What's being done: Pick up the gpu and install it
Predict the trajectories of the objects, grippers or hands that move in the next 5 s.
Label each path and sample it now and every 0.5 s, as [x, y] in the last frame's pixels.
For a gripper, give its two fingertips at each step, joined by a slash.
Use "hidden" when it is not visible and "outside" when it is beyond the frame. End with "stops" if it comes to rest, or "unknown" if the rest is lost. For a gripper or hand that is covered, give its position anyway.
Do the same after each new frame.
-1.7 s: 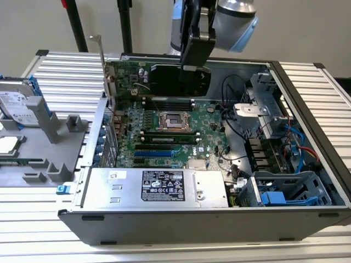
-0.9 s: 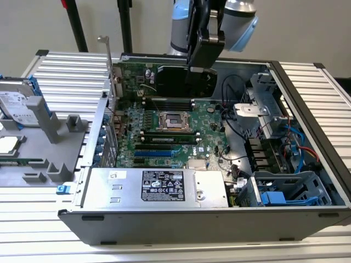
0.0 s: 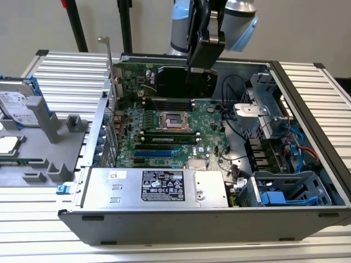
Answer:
green graphics card with black cooler: [162, 82] [162, 85] [162, 88] [162, 90] [162, 90] [163, 91] stops
black robot gripper: [194, 82]/[194, 76] [193, 86]/[193, 79] [193, 89]/[193, 82] [192, 91]/[192, 84] [192, 92]/[192, 85] [192, 92]/[192, 86] [192, 93]/[192, 86] [192, 93]/[192, 87] stops

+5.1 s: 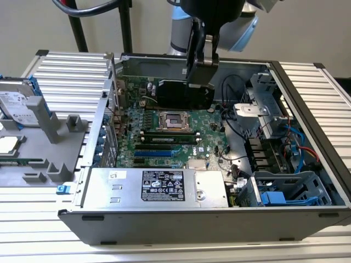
green graphics card with black cooler: [163, 94] [163, 95] [163, 96] [163, 97] [163, 98] [162, 99] stops
black robot gripper: [192, 96]/[192, 89] [192, 97]/[192, 91] [192, 98]/[192, 92] [192, 99]/[192, 93] [192, 100]/[192, 94] [191, 102]/[191, 95] [191, 103]/[191, 96] stops

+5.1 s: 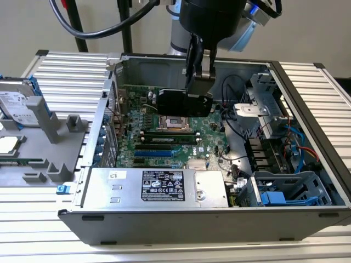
green graphics card with black cooler: [163, 102] [163, 103] [164, 103] [164, 104] [164, 104] [164, 105] [164, 106] [164, 107] [163, 109] [163, 111] [163, 112]
black robot gripper: [191, 105]/[191, 98] [192, 105]/[192, 99] [192, 106]/[192, 99] [192, 106]/[192, 100] [192, 107]/[192, 100] [192, 108]/[192, 101] [192, 109]/[192, 102] [192, 111]/[192, 104] [191, 112]/[191, 106] [191, 115]/[191, 108] [190, 116]/[190, 109]

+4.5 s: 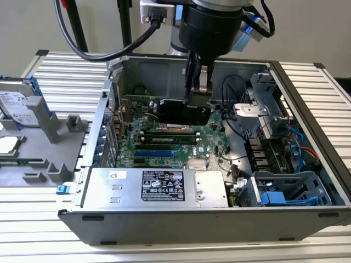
green graphics card with black cooler: [163, 111] [163, 112] [163, 113] [163, 114] [163, 114] [163, 114] [163, 116] [163, 119] [162, 122] [162, 125] [161, 129]
black robot gripper: [191, 115]/[191, 108] [190, 116]/[190, 109] [190, 117]/[190, 111] [190, 118]/[190, 111] [190, 118]/[190, 112] [190, 119]/[190, 112] [189, 120]/[189, 113] [189, 123]/[189, 117] [188, 127]/[188, 120] [188, 129]/[188, 123] [187, 133]/[187, 126]

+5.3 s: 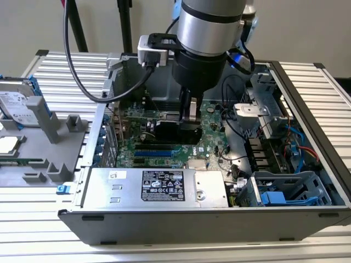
green graphics card with black cooler: [160, 131] [158, 133] [156, 136] [155, 138] [153, 139] [152, 140] [151, 141] [150, 141] stops
black robot gripper: [186, 135]/[186, 128] [184, 137]/[184, 131] [182, 140]/[182, 133] [180, 142]/[180, 136] [178, 143]/[178, 137] [176, 144]/[176, 138] [175, 145]/[175, 139] [174, 145]/[174, 139] stops

